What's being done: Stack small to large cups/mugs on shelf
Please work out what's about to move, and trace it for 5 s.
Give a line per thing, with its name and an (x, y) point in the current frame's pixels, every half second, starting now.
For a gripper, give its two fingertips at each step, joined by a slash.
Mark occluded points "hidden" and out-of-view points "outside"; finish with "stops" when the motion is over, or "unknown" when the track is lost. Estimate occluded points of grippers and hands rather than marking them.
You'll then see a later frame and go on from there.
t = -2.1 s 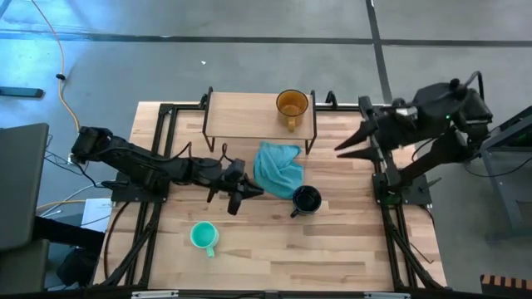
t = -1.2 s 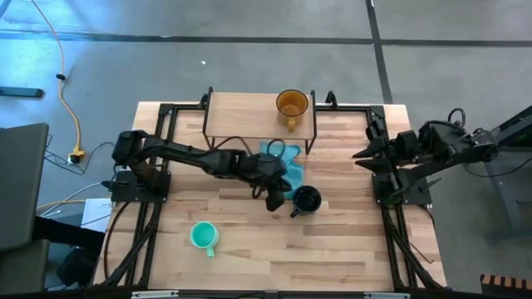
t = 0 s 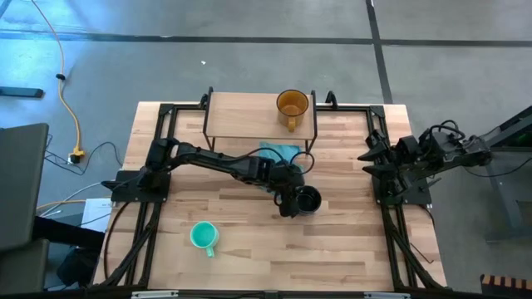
dark navy mug: (307, 200) (307, 200) (307, 200) (307, 200) (307, 200) (307, 200) (307, 200) (305, 201) (293, 209) (283, 215) (282, 216)
robot's left gripper: (298, 193)/(299, 195) (302, 190)/(302, 192) (306, 183)/(307, 185) (302, 184)/(304, 190) (301, 176)/(305, 191) (300, 181)/(304, 192) (300, 184)/(304, 195) (299, 191)/(301, 195) (291, 199)/(291, 199) (280, 207)/(281, 208) (289, 205)/(289, 206)
robot's right gripper: (361, 168)/(356, 160) (362, 173)/(357, 164) (361, 173)/(356, 165) (361, 173)/(356, 165) (358, 175)/(353, 167) (353, 177)/(349, 168) stops

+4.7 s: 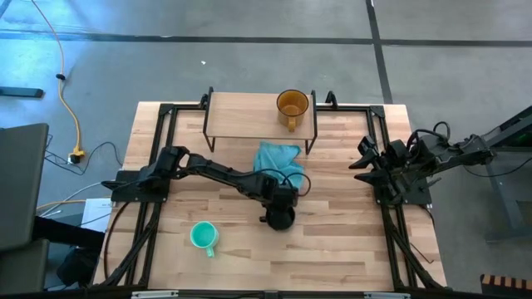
dark navy mug: (280, 217) (283, 216) (284, 217) (284, 218) (286, 218) (288, 218) (288, 218) (288, 218) (290, 219) (292, 220) (295, 221)
robot's left gripper: (281, 207)/(281, 207) (287, 203)/(288, 206) (283, 204)/(285, 207) (283, 205)/(285, 208) (283, 205)/(287, 213) (282, 203)/(286, 214) (273, 200)/(274, 211) (267, 205)/(267, 215) (269, 210)/(269, 221) (271, 213)/(272, 223) (280, 226)/(281, 236)
robot's right gripper: (353, 177)/(348, 169) (352, 177)/(347, 169) (347, 182)/(342, 174) (351, 183)/(345, 176) (350, 184)/(345, 176) (337, 199)/(333, 193) (329, 212)/(325, 206) stops

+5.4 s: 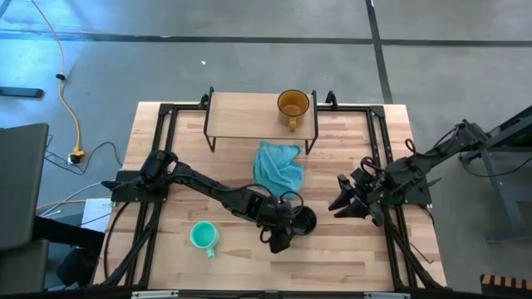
dark navy mug: (302, 221) (302, 221) (302, 221) (302, 221) (302, 221) (302, 221) (302, 221) (299, 222) (295, 218) (285, 209) (281, 202)
robot's left gripper: (286, 226)/(288, 236) (288, 210)/(288, 221) (302, 198)/(300, 209) (307, 202)/(303, 213) (310, 203)/(307, 213) (311, 205)/(308, 215) (310, 208)/(308, 214) (304, 208)/(304, 210) (296, 202)/(296, 203) (285, 195)/(285, 195) (282, 189)/(282, 190)

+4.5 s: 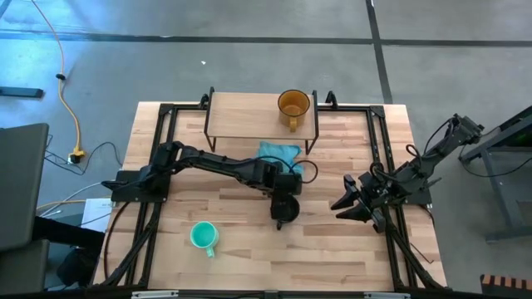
dark navy mug: (285, 209) (281, 202) (274, 194) (270, 190) (270, 190) (272, 194) (284, 196) (293, 199) (298, 199) (302, 199) (303, 208)
robot's left gripper: (285, 195)/(285, 195) (282, 189)/(282, 190) (282, 194)/(282, 194) (280, 192)/(280, 192) (280, 192)/(280, 192) (281, 196)/(281, 196) (293, 195)/(293, 195) (303, 193)/(304, 193) (306, 192)/(306, 192) stops
robot's right gripper: (336, 216)/(331, 209) (336, 217)/(331, 210) (336, 218)/(332, 211) (336, 218)/(332, 211) (336, 217)/(332, 210) (325, 206)/(325, 199) (317, 210)/(318, 203) (312, 204)/(315, 198) (311, 199)/(314, 192) (310, 196)/(313, 192) (311, 199)/(312, 199)

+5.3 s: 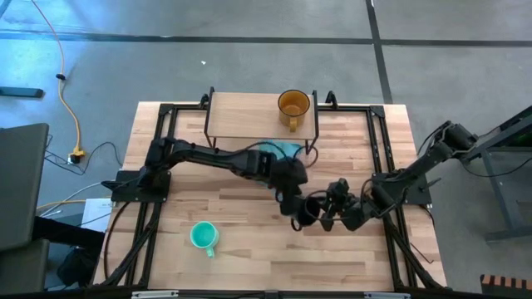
dark navy mug: (303, 210) (301, 210) (299, 205) (297, 199) (295, 196) (292, 194) (291, 194) (291, 198) (288, 197) (286, 197) (283, 164)
robot's left gripper: (301, 193)/(301, 193) (294, 184)/(295, 191) (295, 185)/(297, 194) (294, 183)/(297, 193) (292, 179)/(295, 189) (291, 180)/(292, 181) (290, 180)/(290, 180) (288, 184)/(289, 184) (286, 185)/(286, 185) (284, 182)/(284, 182) (276, 152)/(277, 152)
robot's right gripper: (311, 200)/(311, 200) (309, 200)/(309, 200) (309, 196)/(309, 196) (307, 188)/(307, 188) (304, 187)/(304, 187) (303, 185)/(303, 185) (302, 186)/(302, 186) (299, 193)/(300, 190) (304, 203)/(305, 199) (313, 211)/(312, 207) (318, 222)/(317, 217)

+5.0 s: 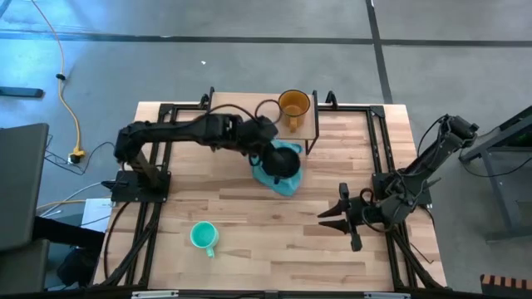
dark navy mug: (283, 164) (270, 145) (264, 121) (263, 115) (261, 108) (260, 109) stops
robot's left gripper: (276, 152)/(277, 152) (262, 132)/(262, 132) (255, 109)/(255, 110) (249, 94)/(249, 94) (250, 98)/(251, 98) (249, 99)/(250, 99) stops
robot's right gripper: (318, 222)/(317, 217) (326, 229)/(325, 223) (335, 226)/(333, 220) (333, 223)/(332, 217) (332, 218)/(331, 213) (332, 217)/(331, 212) (332, 215)/(331, 210) stops

